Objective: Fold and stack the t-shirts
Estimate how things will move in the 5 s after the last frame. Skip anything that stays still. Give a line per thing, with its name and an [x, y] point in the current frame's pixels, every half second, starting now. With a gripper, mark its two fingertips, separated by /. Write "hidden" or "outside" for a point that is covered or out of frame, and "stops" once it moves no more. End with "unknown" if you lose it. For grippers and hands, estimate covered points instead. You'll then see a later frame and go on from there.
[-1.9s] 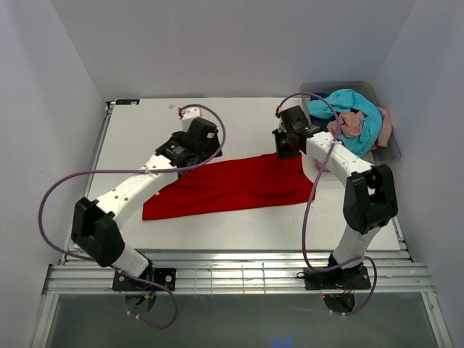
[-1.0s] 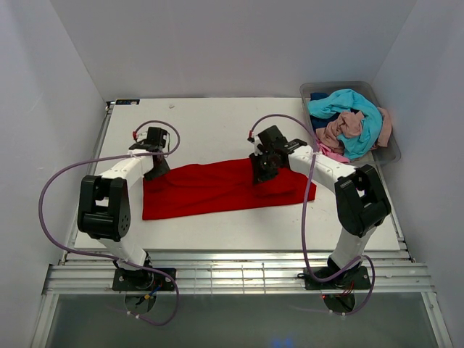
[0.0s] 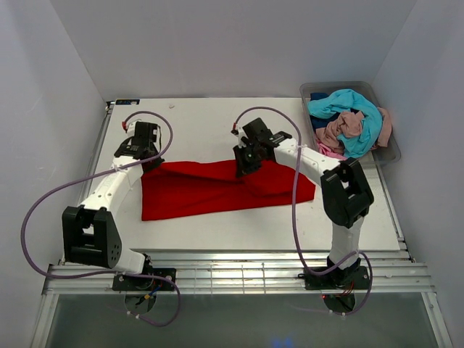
robot's left gripper: [152, 165]/[153, 165] [150, 191]/[156, 187] [155, 190]/[157, 189] [152, 191]/[153, 191] [144, 181]/[145, 181] [143, 169]/[148, 167] [149, 179]/[152, 177] [153, 185]/[156, 184] [150, 192]/[150, 192] [141, 190]/[141, 190] [148, 183]/[148, 183]
robot's right gripper: [236, 176]/[237, 176] [217, 180]/[218, 180] [219, 178]/[219, 178] [226, 181]/[226, 181] [230, 182]/[230, 182] [232, 176]/[233, 176] [233, 167]/[234, 166] [239, 169]/[240, 168] [242, 171]/[243, 171] [244, 176]/[245, 176] [245, 178]/[246, 178]

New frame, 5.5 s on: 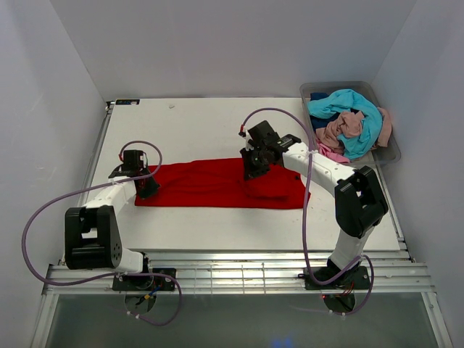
red t-shirt: [228, 183] [228, 183] [228, 183] [228, 183] [226, 183] [225, 180] [228, 175] [228, 175] [228, 175] [227, 170] [232, 163]
robot's left gripper: [156, 192]/[156, 192] [152, 192]/[152, 192] [144, 199]/[144, 199] [146, 182]/[146, 182] [151, 189]/[151, 189] [142, 189]/[142, 189] [142, 172]/[142, 172] [154, 167]/[154, 167] [156, 183]/[156, 183] [163, 187]/[163, 187] [183, 196]/[183, 196]
robot's right gripper: [245, 178]/[246, 178] [245, 179]/[246, 178] [247, 181]/[247, 181] [265, 175]/[265, 175] [274, 185]/[274, 185] [277, 184]/[277, 184] [277, 165]/[278, 165] [286, 153]/[286, 153] [280, 181]/[280, 181] [274, 171]/[274, 171] [272, 150]/[272, 150]

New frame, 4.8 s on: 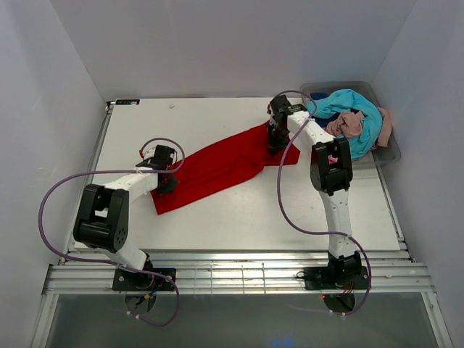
red t-shirt: [227, 165] [238, 161] [246, 169] [250, 181] [252, 191] [252, 191] [251, 189] [248, 178] [246, 164] stops
robot's left gripper: [171, 191]/[171, 191] [202, 199]/[202, 199] [247, 222]/[247, 222] [269, 262]/[269, 262] [250, 224]/[254, 224] [232, 188]/[232, 188] [237, 183]/[237, 183] [234, 169]/[234, 169] [235, 151]/[235, 151] [213, 145]/[235, 143] [204, 199]/[224, 195]
robot's right gripper: [271, 154]/[271, 154] [272, 148]/[272, 148] [267, 140]/[267, 140] [253, 134]/[254, 134] [263, 97]/[266, 97] [270, 170]/[270, 170] [270, 185]/[270, 185] [262, 172]/[262, 172] [260, 154]/[261, 154] [265, 146]/[275, 145] [262, 211]/[274, 210]

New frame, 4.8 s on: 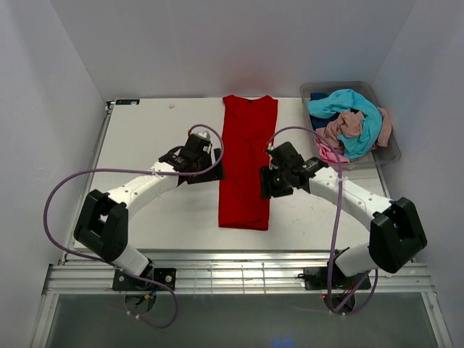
red t-shirt: [246, 162] [246, 162] [246, 162] [246, 162] [246, 162] [246, 162] [247, 165] [245, 166] [246, 166] [246, 159] [246, 152]
robot's left gripper: [204, 179]/[225, 176] [204, 215]/[223, 210] [211, 219]/[229, 214] [214, 220]/[230, 216] [217, 222]/[227, 220] [224, 223]/[224, 223] [222, 226]/[222, 226] [217, 228]/[217, 228] [219, 228]/[219, 228] [232, 200]/[232, 200] [225, 178]/[225, 178]
robot's right gripper: [262, 196]/[273, 194] [260, 219]/[271, 219] [261, 221]/[270, 220] [263, 226]/[272, 225] [261, 225]/[268, 225] [262, 226]/[262, 226] [263, 231]/[263, 231] [263, 231]/[263, 231] [264, 232]/[264, 232] [256, 209]/[256, 209] [265, 187]/[265, 187]

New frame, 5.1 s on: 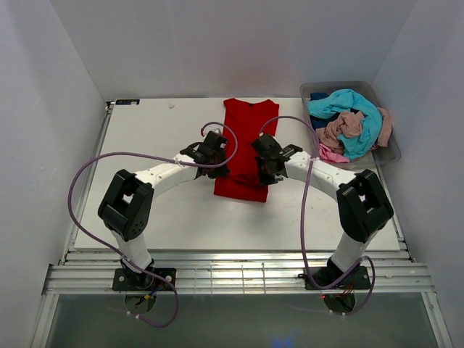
red t-shirt: [246, 150] [246, 144] [245, 139] [245, 138] [246, 137] [247, 137] [247, 141] [248, 160] [248, 179] [248, 185] [248, 185]
robot's left gripper: [227, 173]/[227, 173] [228, 152]/[228, 152] [227, 144]/[227, 144] [226, 141]/[230, 140] [216, 124]/[226, 120] [240, 165]/[240, 165] [241, 173]/[241, 173] [245, 199]/[245, 199] [246, 221]/[246, 221] [225, 215]/[245, 214] [208, 227]/[228, 226]
robot's right gripper: [265, 183]/[265, 183] [265, 162]/[265, 162] [266, 150]/[266, 150] [265, 147]/[268, 147] [268, 124]/[270, 124] [259, 160]/[259, 160] [256, 171]/[256, 171] [259, 176]/[259, 176] [269, 195]/[269, 195] [267, 210]/[277, 210] [270, 224]/[279, 224]

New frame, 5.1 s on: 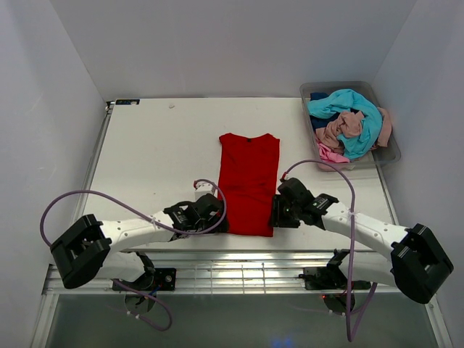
red t-shirt: [248, 185] [248, 186] [248, 186] [244, 200] [243, 194] [242, 186] [242, 181] [243, 180] [243, 171] [243, 165] [243, 165]
robot's left gripper: [208, 226]/[228, 225] [214, 223]/[231, 223] [222, 225]/[222, 225] [218, 243]/[218, 243] [223, 219]/[223, 219] [218, 198]/[218, 198] [220, 180]/[220, 180] [221, 173]/[221, 173] [222, 160]/[223, 160] [223, 133]/[228, 131] [239, 157]/[246, 156]
robot's right gripper: [269, 224]/[278, 224] [266, 228]/[275, 228] [266, 230]/[266, 230] [270, 245]/[270, 245] [263, 216]/[263, 216] [265, 196]/[265, 196] [266, 181]/[266, 181] [267, 172]/[267, 172] [264, 159]/[264, 159] [265, 138]/[267, 137] [249, 163]/[268, 160]

